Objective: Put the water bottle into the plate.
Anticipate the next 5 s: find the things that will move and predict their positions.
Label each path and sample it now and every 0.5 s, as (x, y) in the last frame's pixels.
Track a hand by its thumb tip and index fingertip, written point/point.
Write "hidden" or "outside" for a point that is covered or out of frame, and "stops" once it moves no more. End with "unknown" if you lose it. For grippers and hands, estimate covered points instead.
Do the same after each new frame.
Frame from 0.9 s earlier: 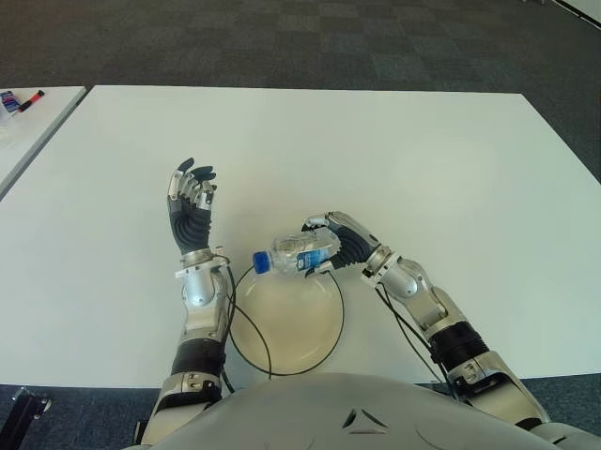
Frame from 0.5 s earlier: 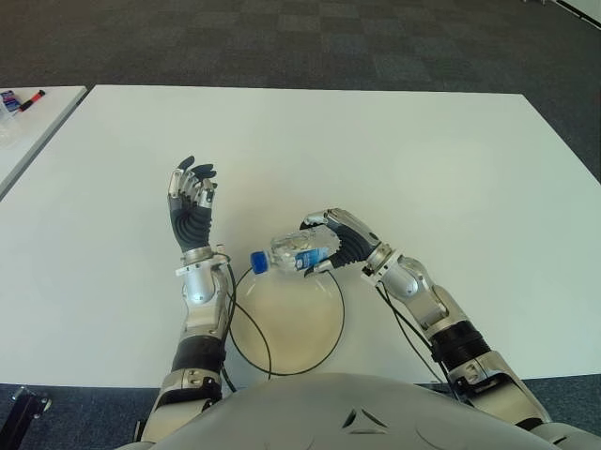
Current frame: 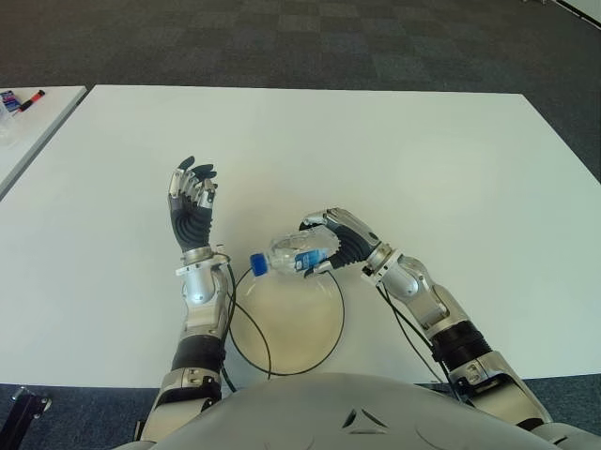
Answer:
clear water bottle with blue cap: (298, 251) (298, 254) (296, 260) (293, 267) (291, 279) (288, 303) (289, 318) stops
left robot hand: (214, 185)/(193, 157) (215, 184)/(193, 157) (215, 184)/(194, 157) (214, 182)/(194, 156) (215, 180)/(196, 154) (215, 181)/(196, 154) (215, 181)/(196, 155) (214, 180)/(195, 154) (212, 180)/(194, 154) (209, 178)/(190, 151) (199, 173)/(179, 145)
right robot hand: (305, 276)/(300, 228) (306, 278)/(299, 231) (304, 283)/(295, 234) (303, 290)/(293, 240) (301, 302)/(287, 250) (300, 305)/(287, 253) (300, 305)/(286, 254) (300, 305)/(286, 254) (300, 305)/(286, 253) (298, 301)/(284, 244) (295, 290)/(281, 221)

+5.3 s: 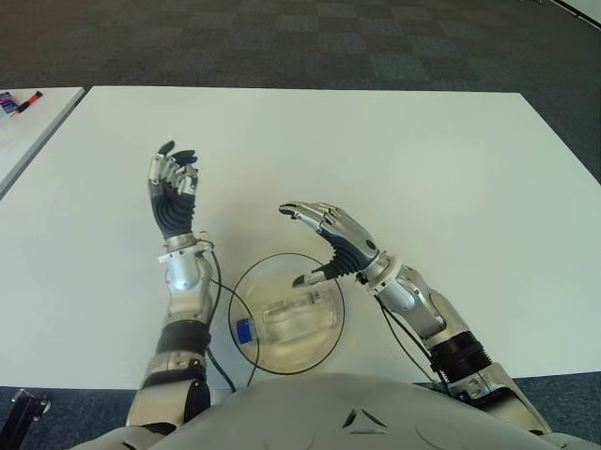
left robot hand: (194, 170)/(173, 142) (171, 159)/(146, 129) (170, 165)/(145, 136) (167, 173)/(144, 145) (165, 179)/(142, 150) (161, 185)/(136, 157) (158, 190)/(133, 163) (160, 190)/(135, 163) (162, 188)/(137, 162) (165, 190)/(139, 164) (167, 190)/(141, 164)
right robot hand: (293, 285)/(280, 209) (290, 274)/(281, 199) (292, 254)/(292, 182) (296, 238)/(304, 167) (302, 229)/(313, 162) (312, 209)/(329, 163) (324, 190)/(343, 164) (334, 182)/(348, 166) (331, 182)/(347, 163) stops

